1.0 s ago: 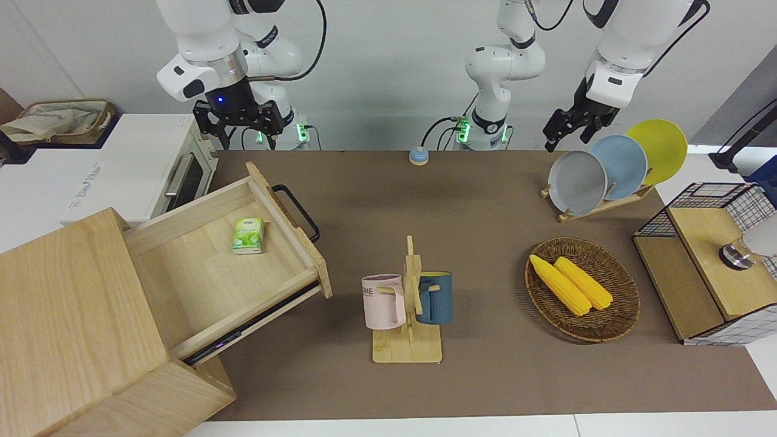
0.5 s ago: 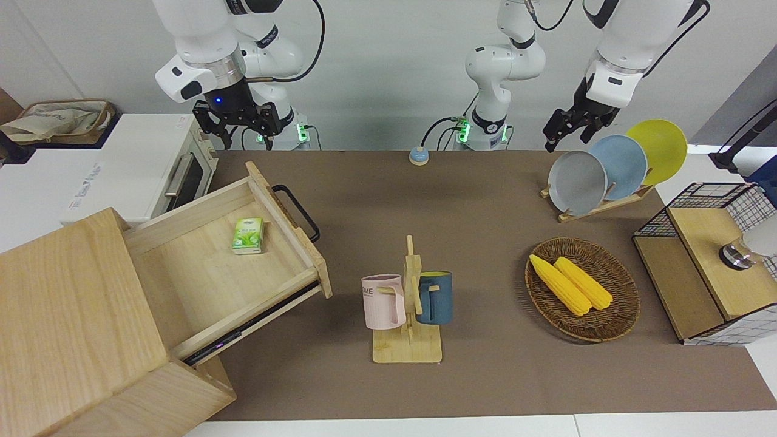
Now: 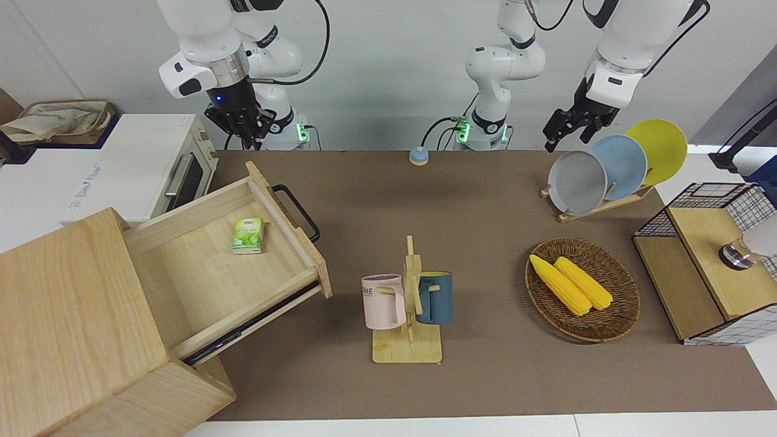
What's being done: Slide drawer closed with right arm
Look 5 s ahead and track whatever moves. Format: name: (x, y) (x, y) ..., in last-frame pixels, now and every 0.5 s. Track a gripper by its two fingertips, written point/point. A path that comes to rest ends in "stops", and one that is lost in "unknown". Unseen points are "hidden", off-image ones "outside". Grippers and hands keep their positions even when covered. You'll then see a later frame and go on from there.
wooden drawer with black handle: (222, 263) (222, 263) (222, 263) (222, 263) (222, 263) (222, 263) (220, 265) (211, 269) (203, 274) (180, 286) (146, 305)
small green box: (249, 235) (249, 235) (249, 235) (249, 235) (249, 235) (249, 235) (246, 237) (237, 241) (228, 245) (204, 257) (170, 274)
robot's right gripper: (250, 147)/(259, 148) (280, 139)/(284, 140) (318, 143)/(321, 144) (340, 174)/(342, 175) (329, 198)/(330, 199) (327, 215)/(328, 215) (312, 221)/(312, 221) (310, 226)/(310, 227) (296, 234)/(296, 234) (271, 240)/(271, 241) (237, 248)/(237, 249)

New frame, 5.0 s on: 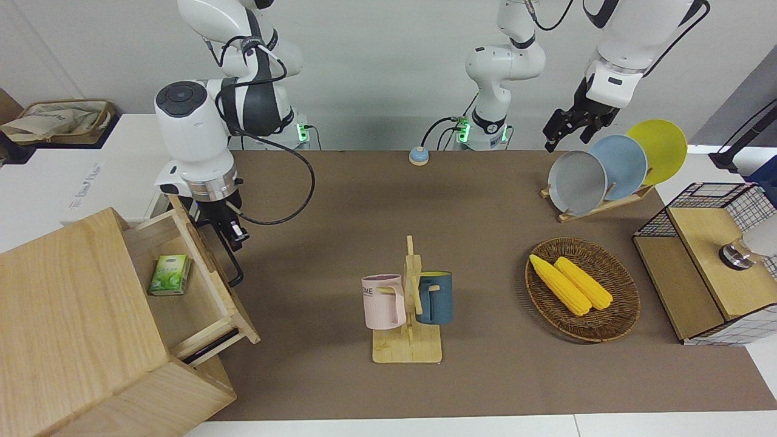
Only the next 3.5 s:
wooden drawer with black handle: (146, 305) (107, 327) (92, 335) stops
robot's right gripper: (237, 248)/(237, 249) (194, 262)/(194, 262) (182, 268)/(182, 268) (188, 262)/(197, 271) (236, 230)/(253, 241) (245, 200)/(283, 211) (225, 150)/(268, 151) (210, 138)/(253, 137)

